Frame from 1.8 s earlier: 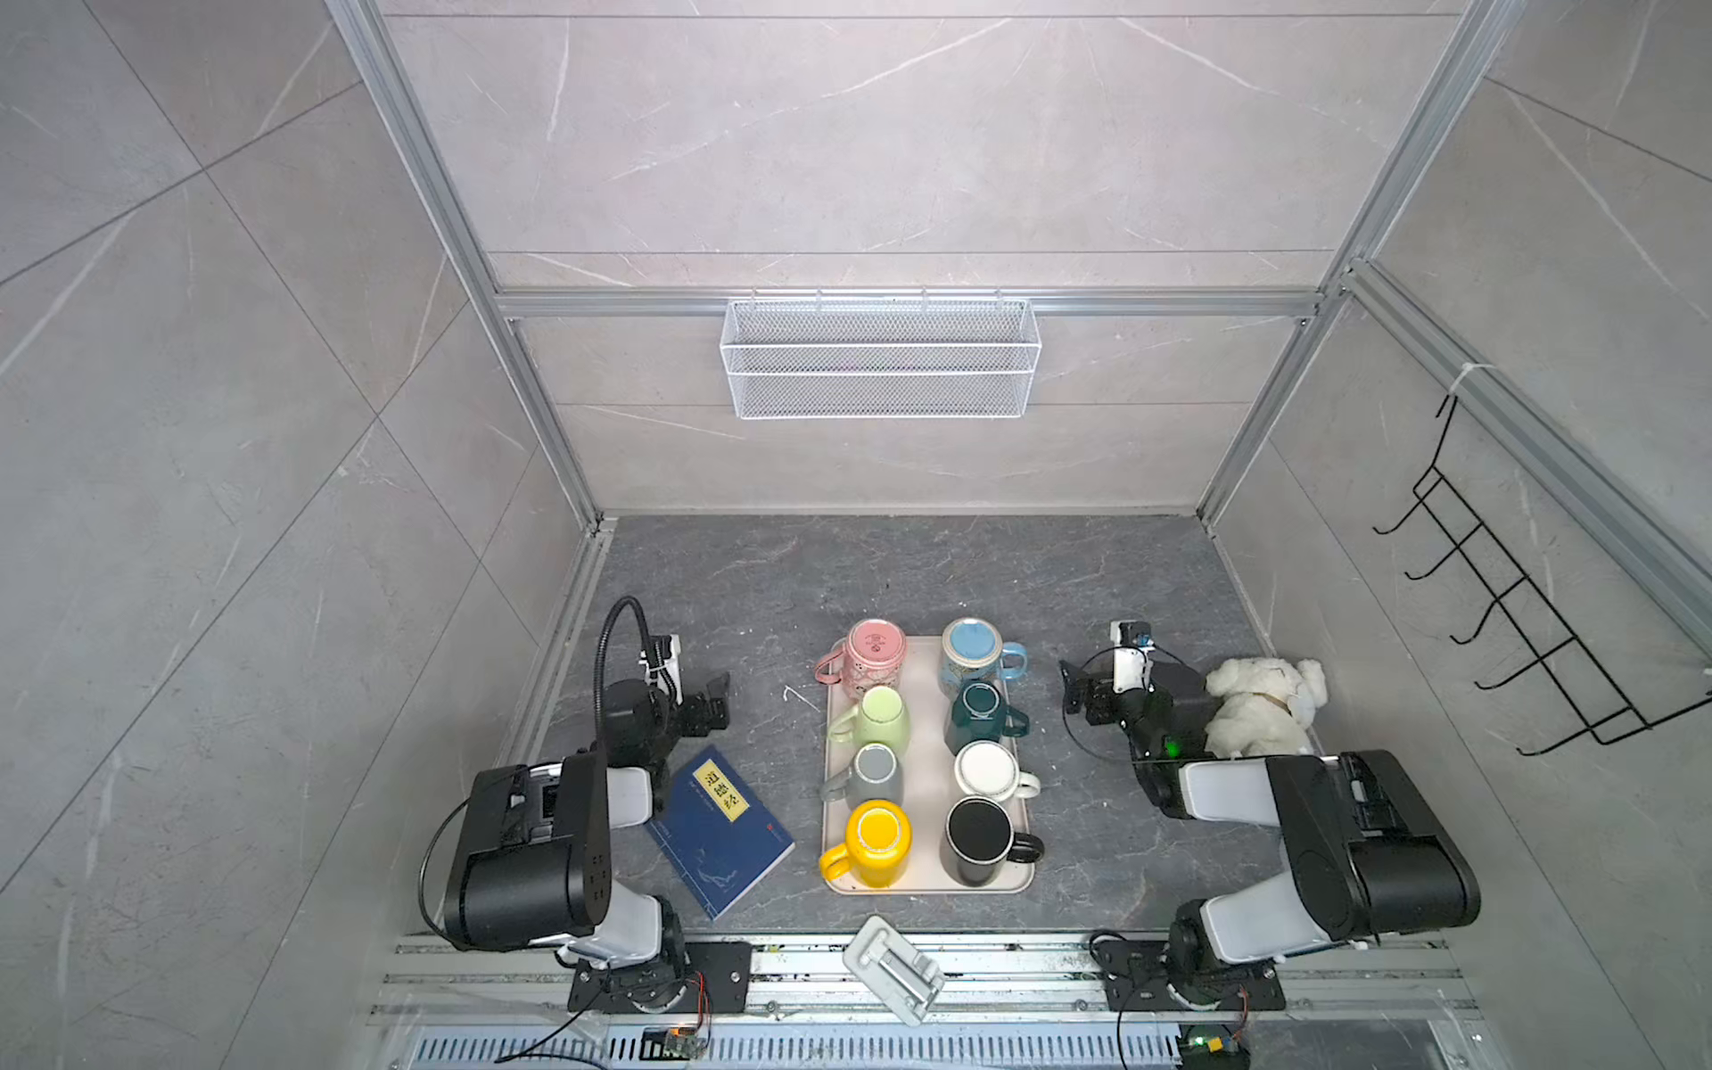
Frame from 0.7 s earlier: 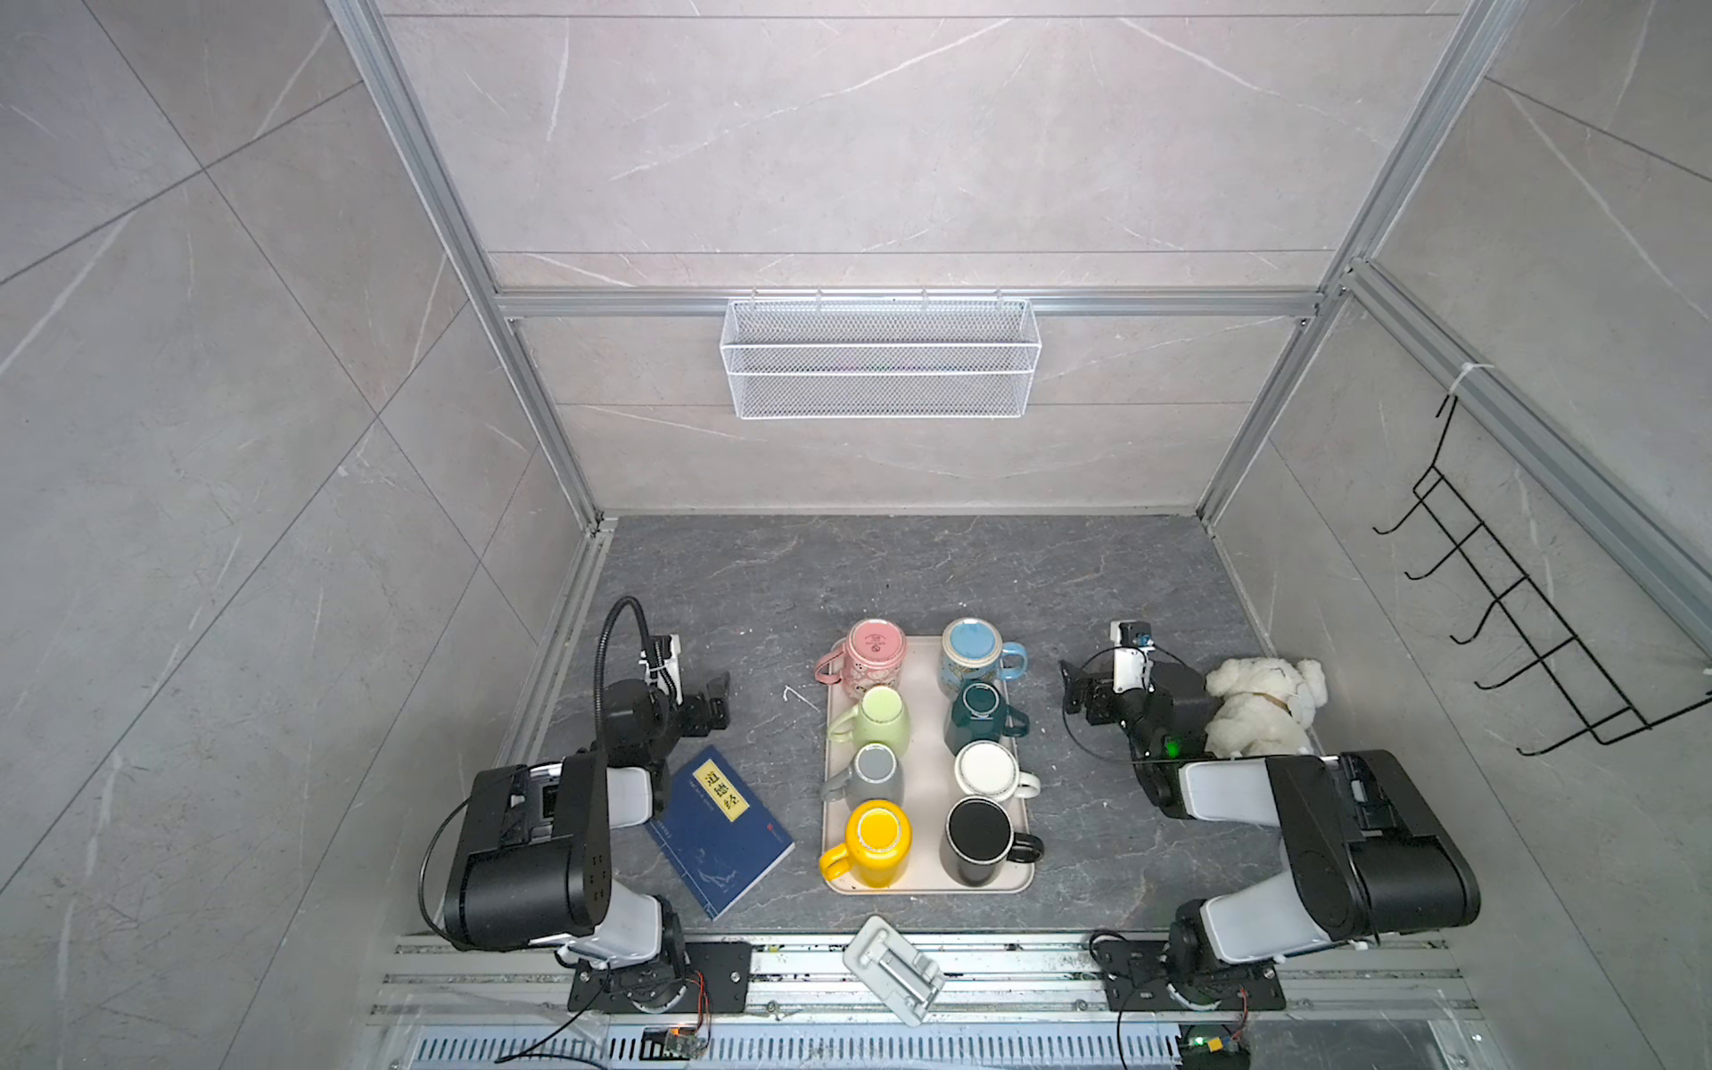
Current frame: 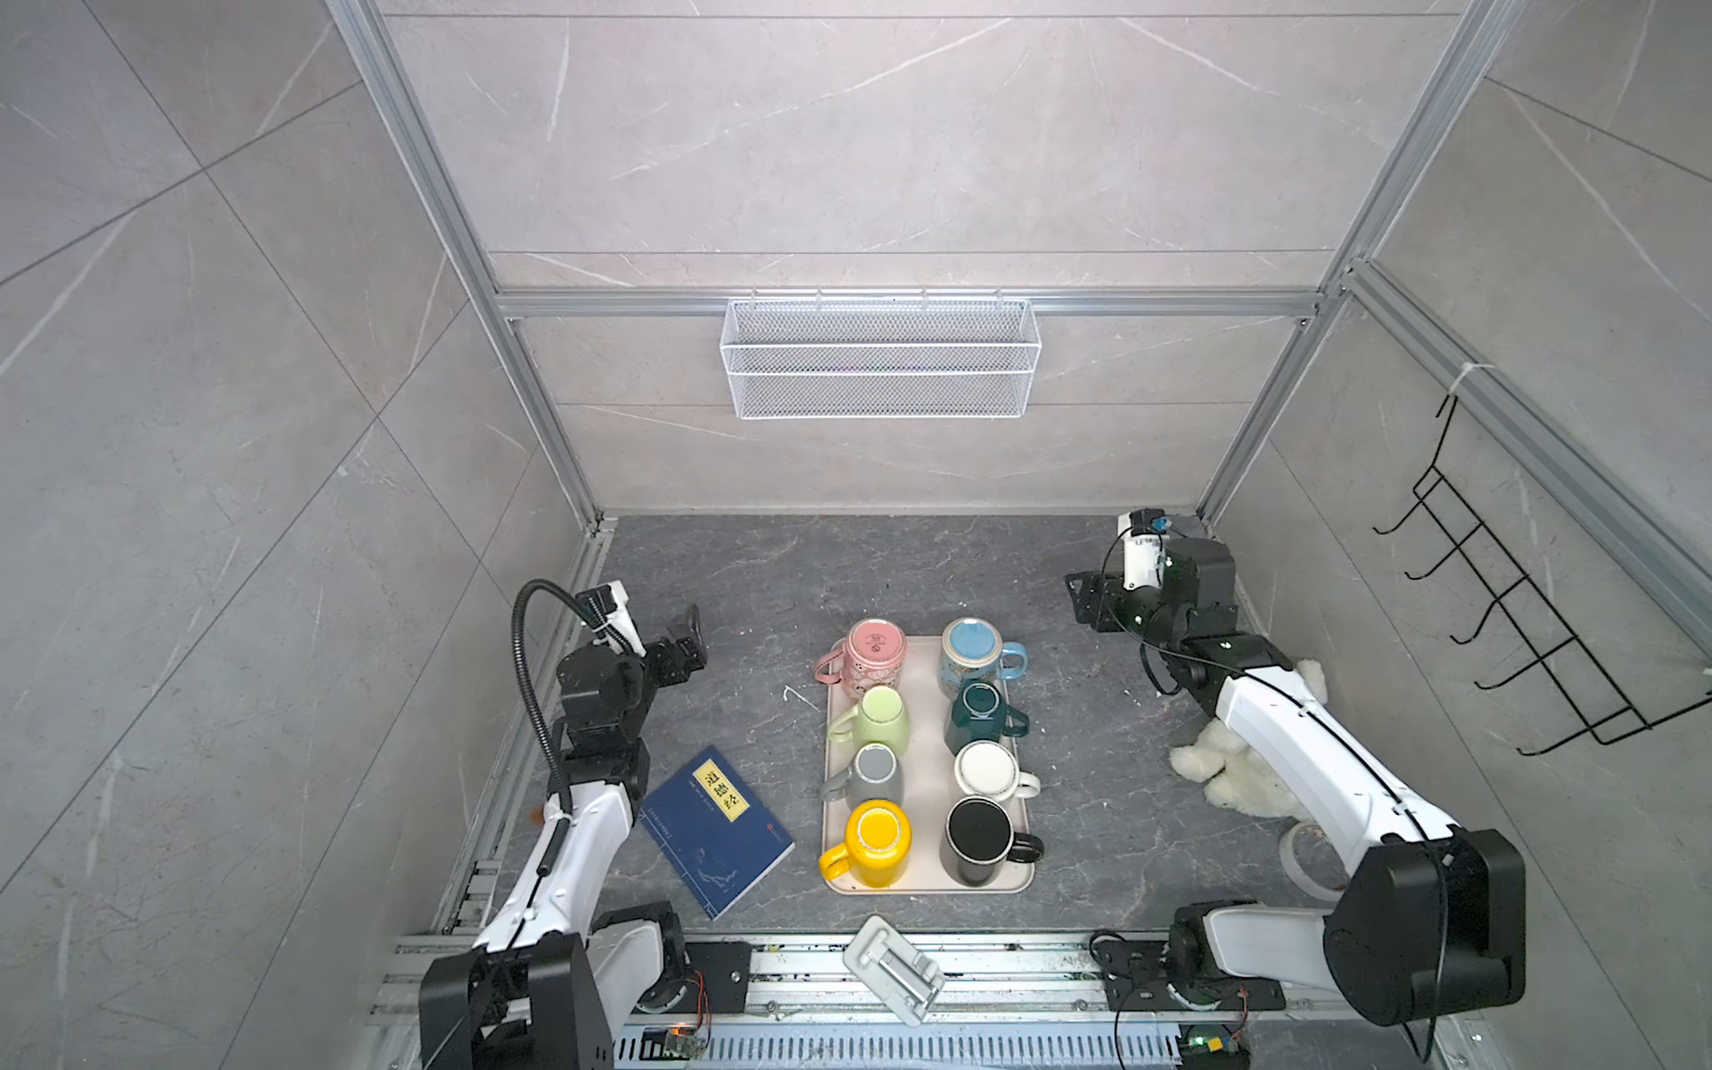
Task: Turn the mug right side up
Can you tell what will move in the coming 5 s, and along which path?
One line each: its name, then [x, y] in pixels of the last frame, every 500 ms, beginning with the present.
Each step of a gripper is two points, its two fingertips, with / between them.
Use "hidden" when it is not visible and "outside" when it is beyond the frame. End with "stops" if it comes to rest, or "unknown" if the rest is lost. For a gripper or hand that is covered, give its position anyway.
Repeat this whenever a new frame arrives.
robot's left gripper: [638, 624]/[695, 610] [658, 657]/[694, 626] [666, 683]/[696, 642] stops
robot's right gripper: [1068, 579]/[1112, 580] [1052, 617]/[1081, 645] [1047, 657]/[1048, 697] [1037, 653]/[1027, 687] [1028, 642]/[1015, 675] [1020, 632]/[1007, 662] [1010, 622]/[1002, 639] [997, 608]/[991, 619] [992, 602]/[988, 610] [975, 598]/[973, 605] [965, 600]/[964, 606]

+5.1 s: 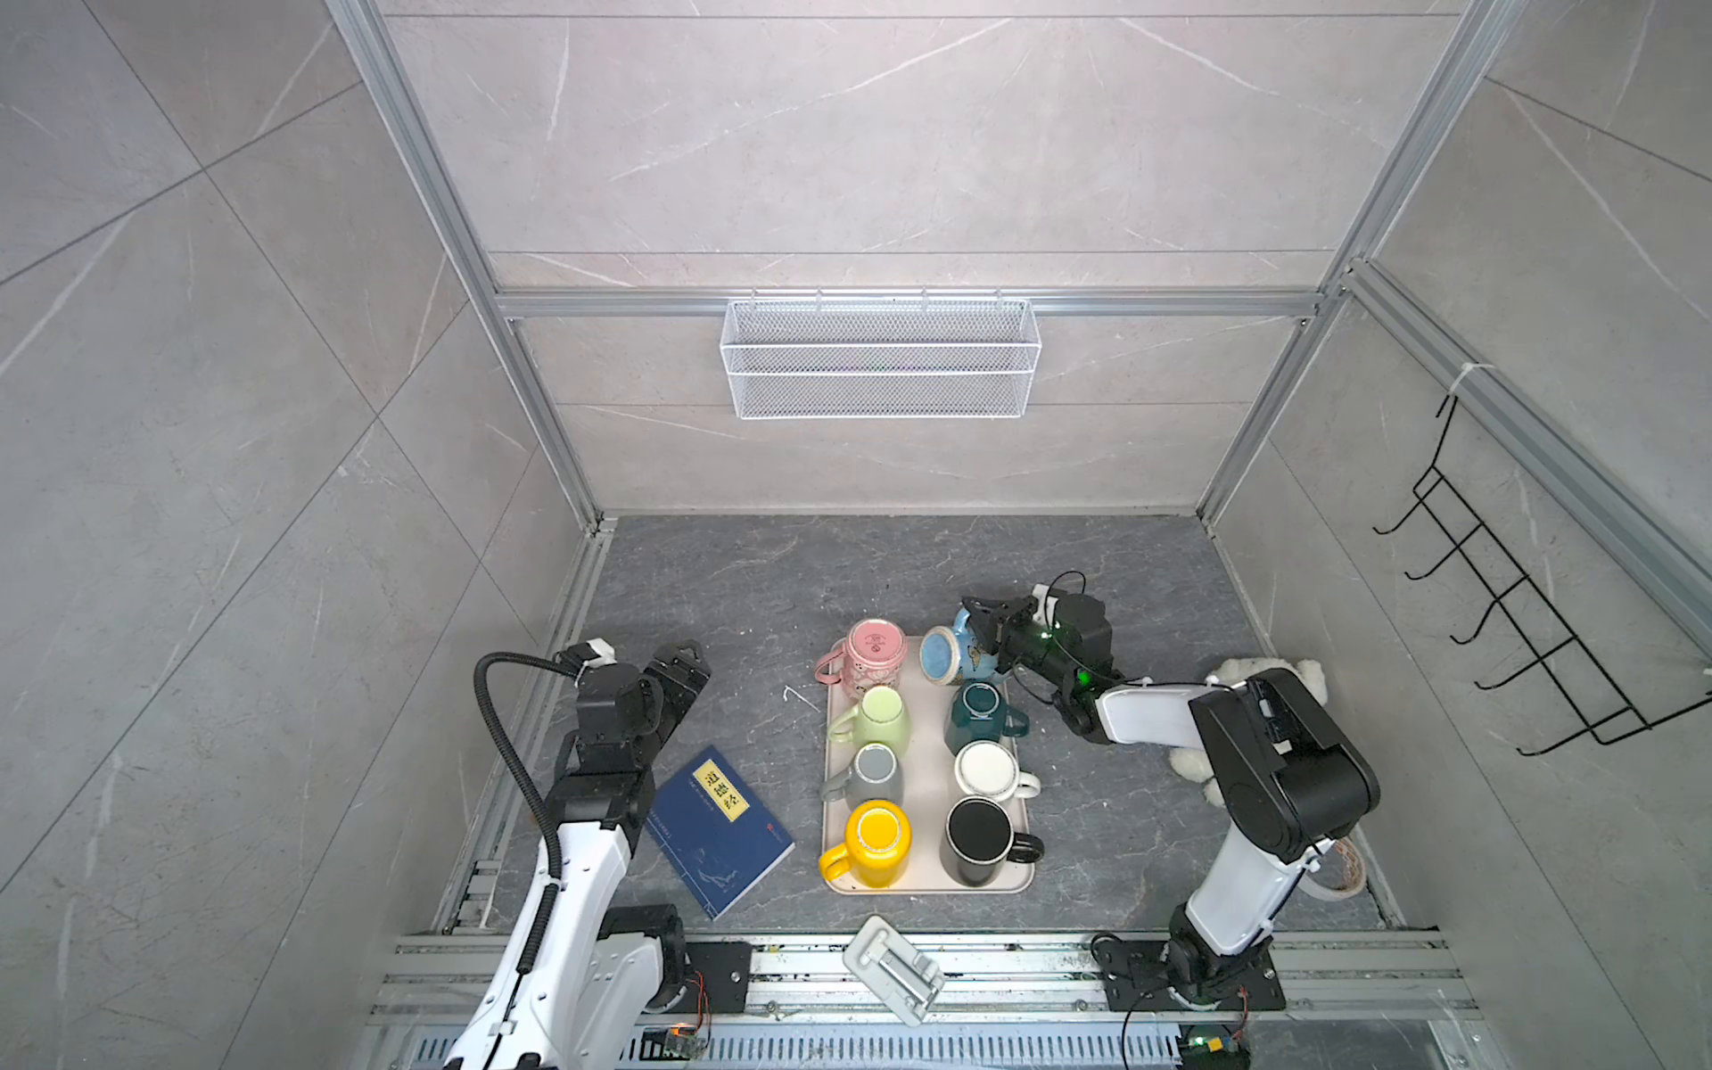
blue mug with yellow interior: [955, 650] [960, 653] [957, 625] [944, 587] [943, 572] [939, 572] [936, 572] [929, 580] [923, 584] stops
robot's left gripper: [665, 689]/[694, 645] [666, 687]/[695, 644] [693, 644]/[726, 612] [813, 543]/[857, 541] [859, 536]/[898, 550] [876, 558]/[910, 580] [879, 584]/[909, 603] [877, 593]/[902, 608] [880, 603]/[899, 613] stops
robot's right gripper: [964, 600]/[964, 606] [954, 604]/[955, 609] [932, 592]/[937, 594] [894, 622]/[900, 618] [893, 618]/[898, 612] [890, 612]/[895, 606] [883, 607]/[887, 602] [879, 619]/[884, 613] [877, 628]/[882, 622] stops

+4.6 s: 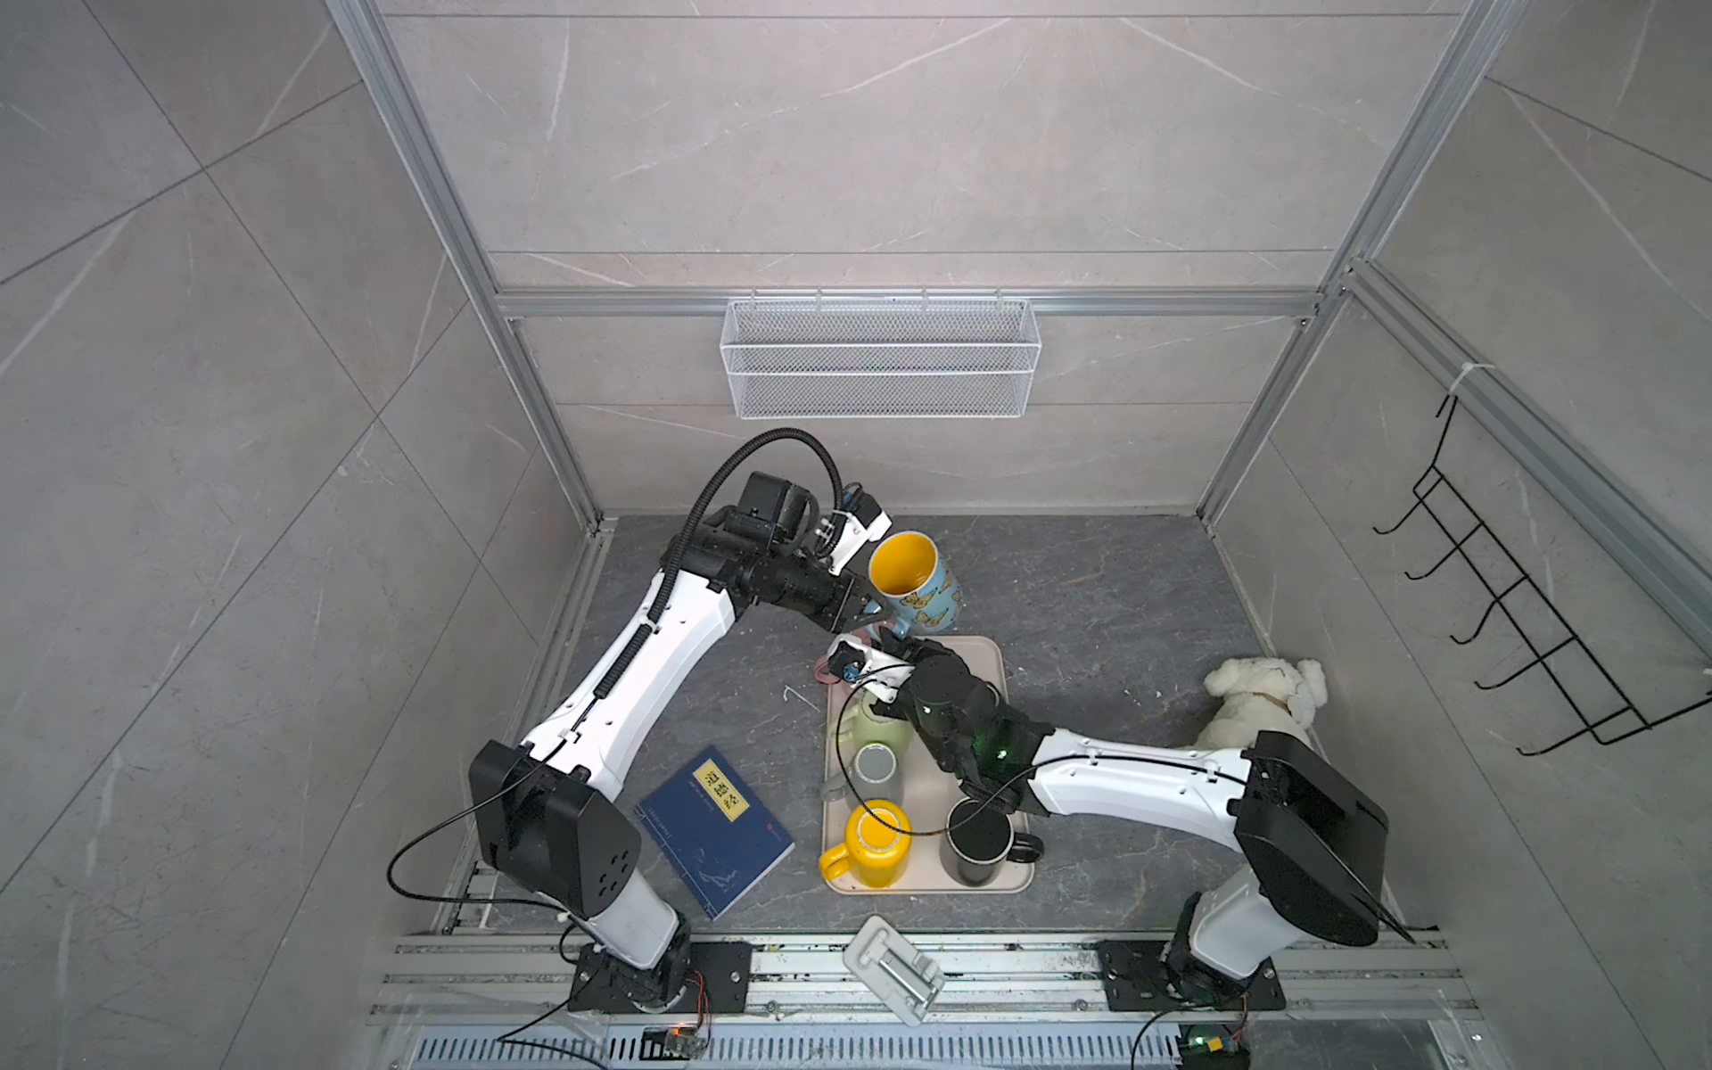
blue mug with yellow interior: [912, 580] [911, 583] [910, 585] [897, 592] [879, 594] [861, 585] [816, 566] [776, 550] [781, 575] stops
robot's left gripper: [883, 609]/[892, 615] [882, 607]/[892, 613] [879, 595]/[889, 600] [869, 594]/[880, 599] [854, 598]/[865, 602] [839, 586]/[850, 590] [797, 572]/[809, 574] [765, 556]/[776, 557] [769, 579]/[780, 579] stops
robot's right gripper: [876, 634]/[880, 628] [878, 634]/[882, 628] [865, 637]/[875, 624] [856, 630]/[872, 611] [865, 617]/[884, 598] [880, 617]/[900, 598] [902, 615]/[931, 593] [918, 635]/[958, 606] [925, 645]/[968, 617] stops

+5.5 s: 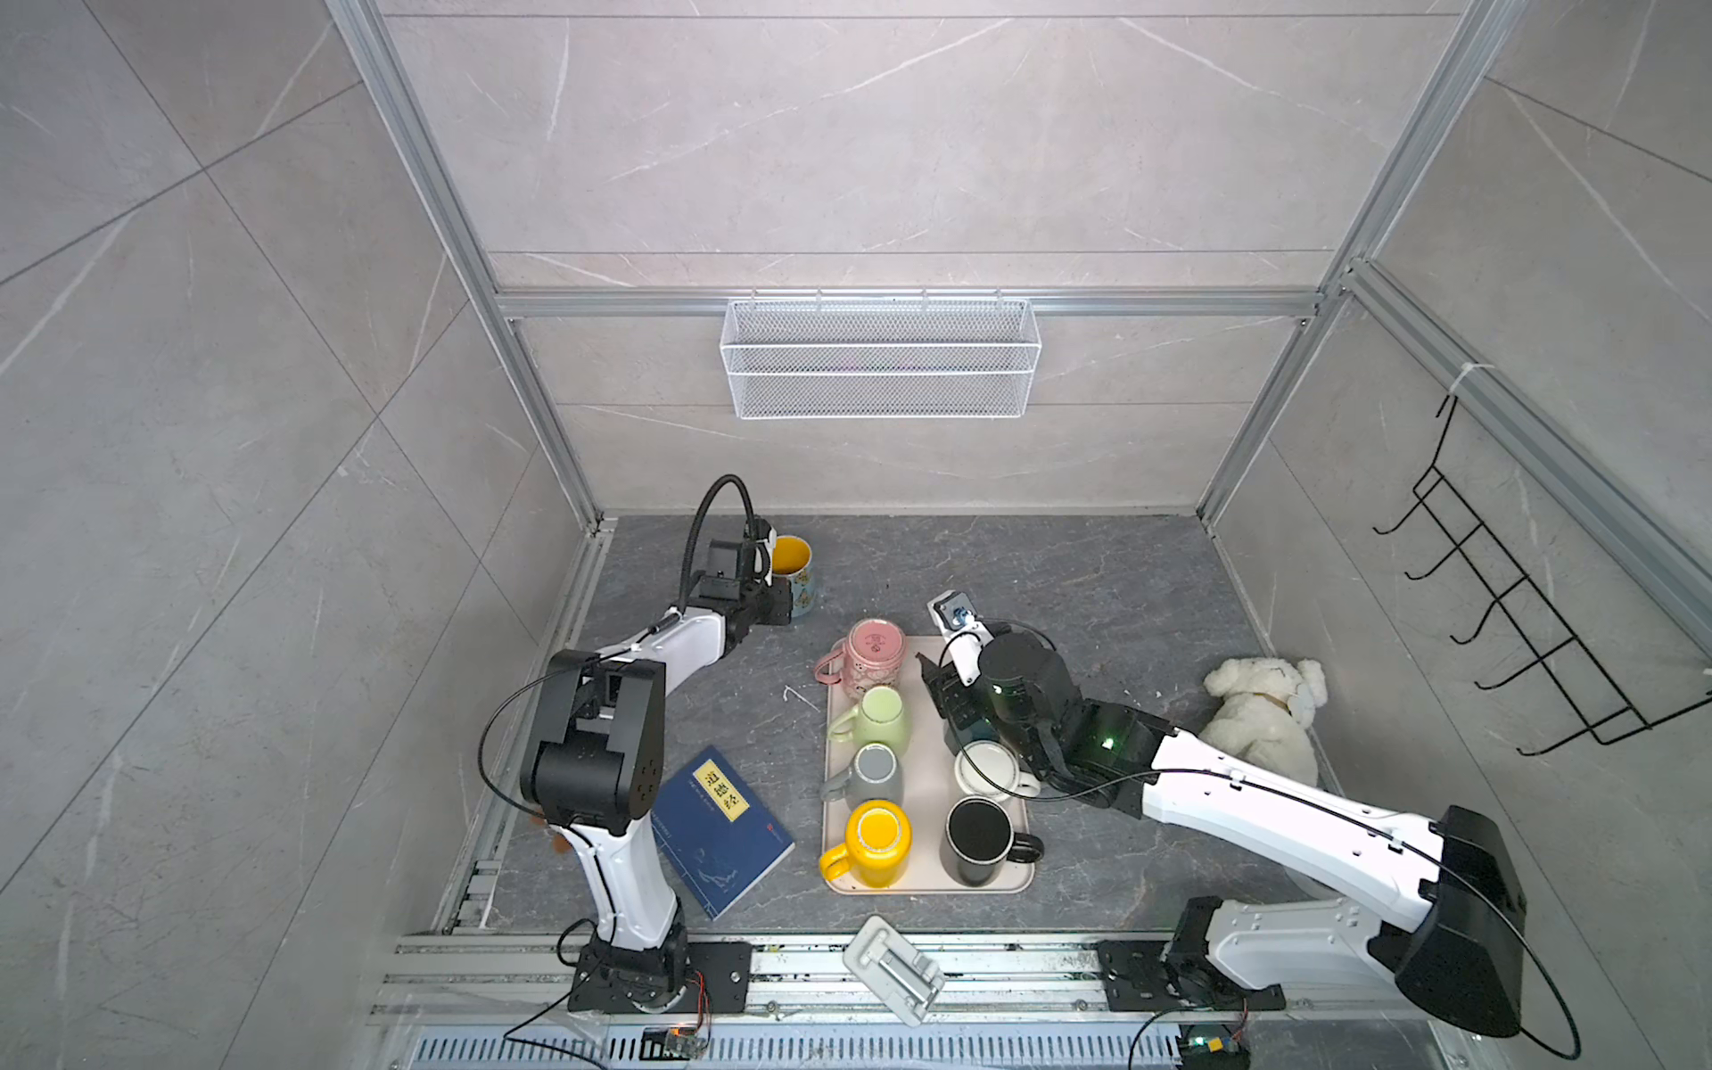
robot's left gripper: [776, 593]/[787, 593] [760, 602]/[791, 604] [797, 594]/[834, 596] [802, 679]/[825, 654] [825, 693]/[834, 662] [835, 682]/[840, 652] [826, 675]/[829, 646] [834, 672]/[837, 644] [842, 660]/[844, 632] [857, 655]/[858, 632] [872, 629]/[872, 621]

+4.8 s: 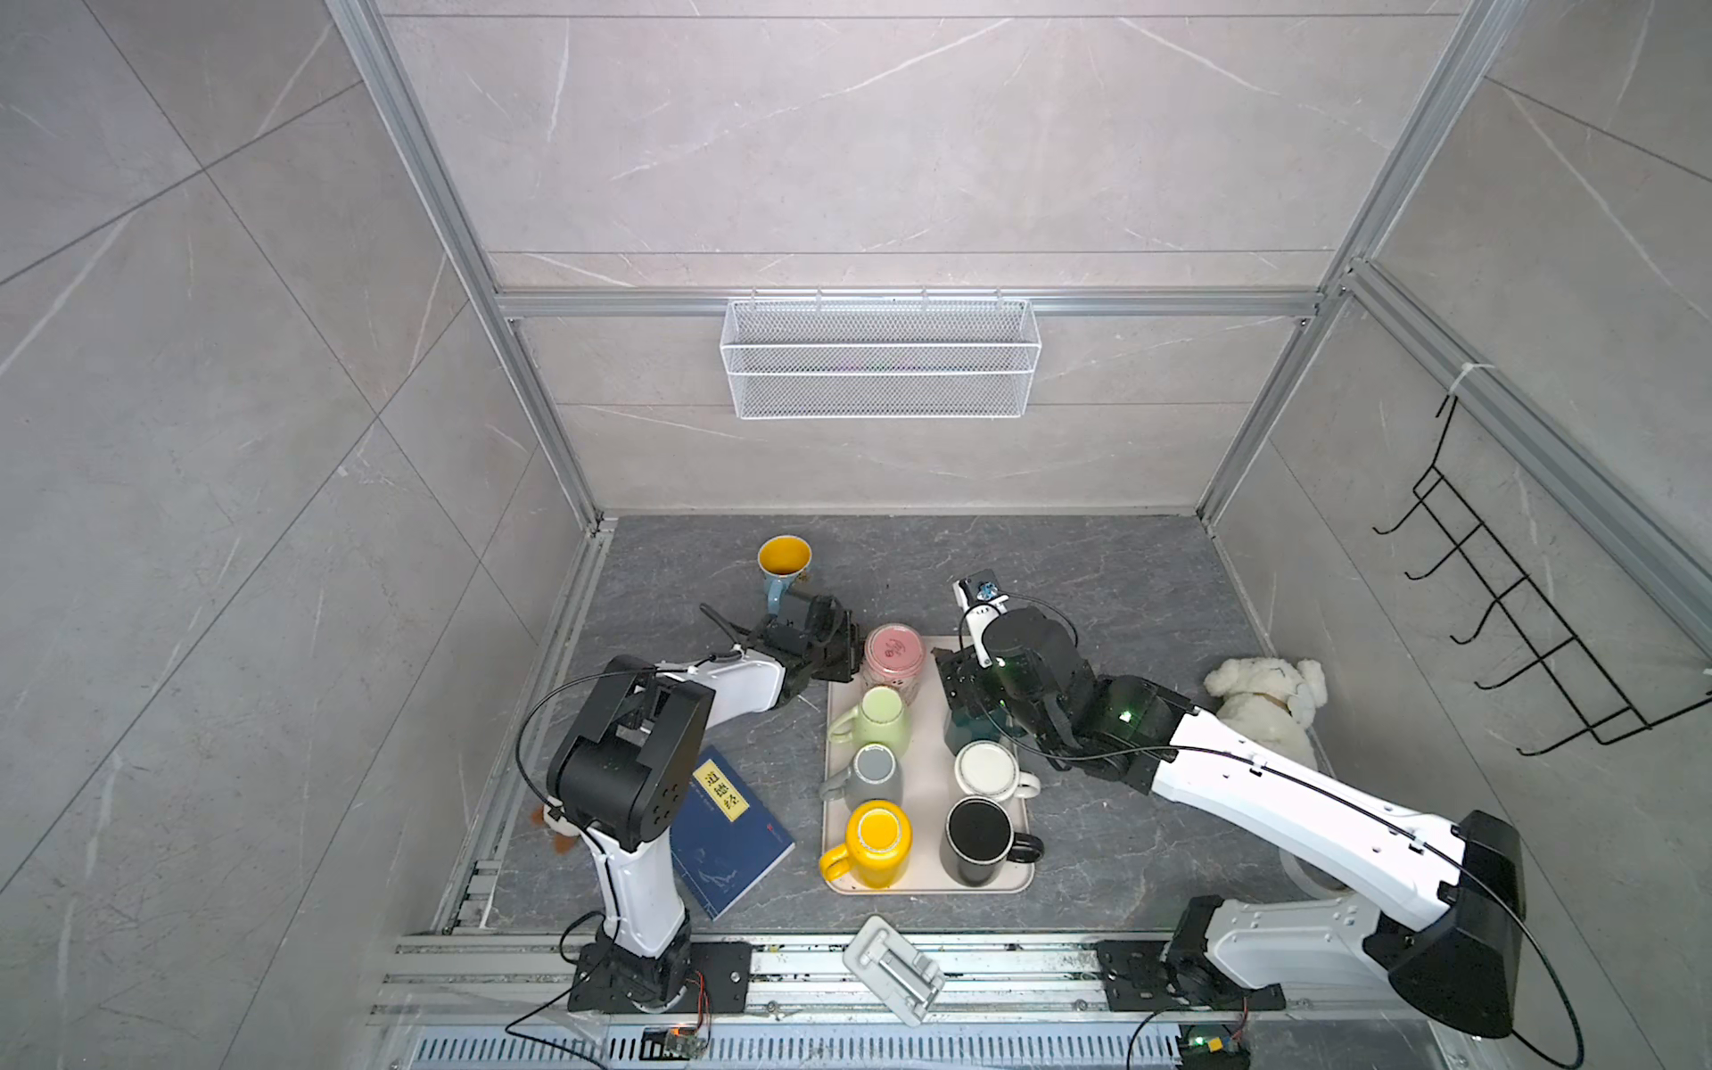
pink patterned mug: [888, 658] [891, 650] [891, 645] [903, 635] [917, 621] [917, 606] [912, 605] [903, 603] [908, 608] [929, 619] [936, 620]
robot's left gripper: [865, 639]/[865, 630] [882, 609]/[882, 603] [884, 601]/[886, 597] [909, 582]/[912, 579] [949, 582]/[954, 582] [975, 599]/[980, 602] [975, 614]/[979, 617] [963, 611]/[967, 615] [968, 634]/[972, 639] [988, 664]/[991, 670] [999, 656]/[1002, 661]
robot's right gripper: [937, 652]/[993, 627] [940, 652]/[996, 628] [942, 655]/[997, 630] [942, 655]/[998, 631] [941, 651]/[996, 627] [945, 655]/[997, 629] [956, 650]/[1009, 623] [982, 628]/[1037, 604] [980, 608]/[1038, 582] [944, 616]/[993, 584] [954, 623]/[1002, 593]

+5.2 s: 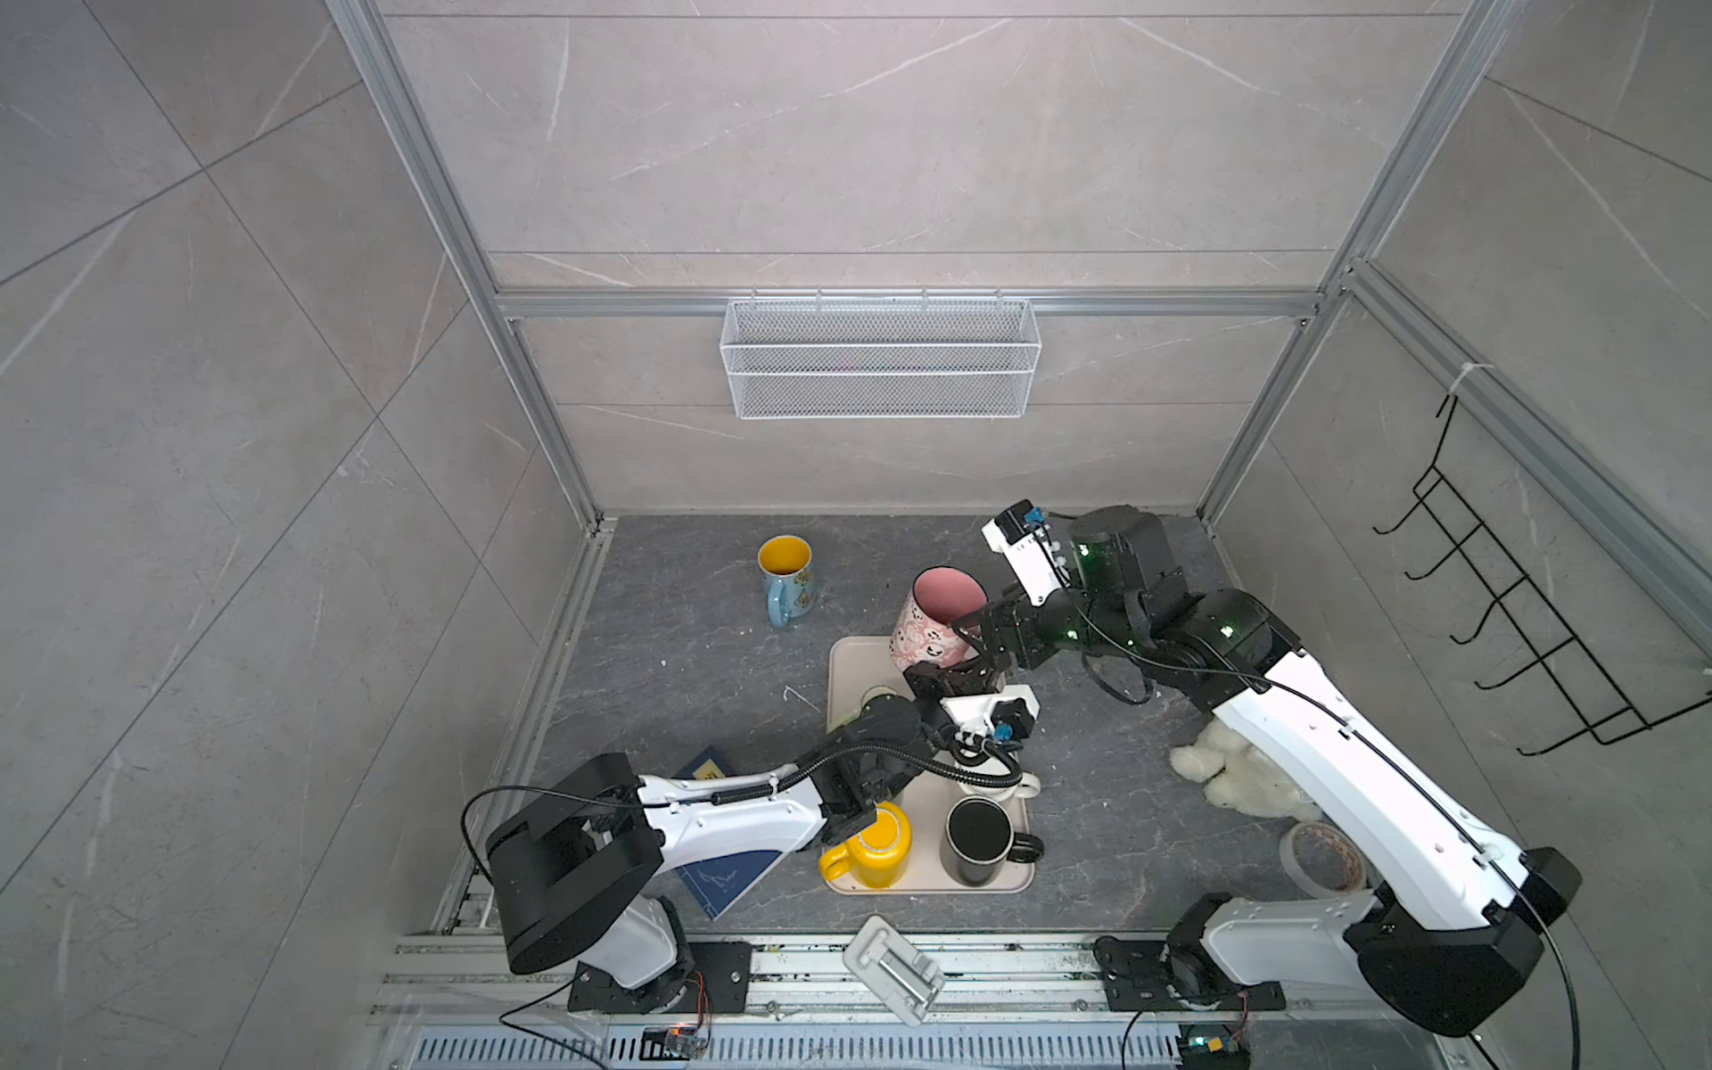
pink patterned mug: [936, 618] [930, 610] [931, 605] [932, 597] [921, 584] [916, 566] [899, 559] [869, 560] [860, 561] [853, 568] [849, 572]
robot's left gripper: [997, 653]/[1000, 658] [989, 640]/[991, 644] [988, 640]/[991, 644] [982, 638]/[986, 644] [965, 625]/[982, 651] [922, 578]/[958, 609] [749, 550]/[800, 550] [754, 599]/[798, 590] [755, 609]/[796, 596] stops
robot's right gripper: [956, 625]/[1003, 596] [960, 639]/[994, 614] [971, 631]/[980, 624] [970, 629]/[978, 623] [954, 617]/[962, 612] [945, 591]/[954, 588] [923, 569]/[933, 567] [879, 569]/[889, 566] [860, 566]/[869, 563] [859, 576]/[869, 573] [853, 585]/[863, 582]

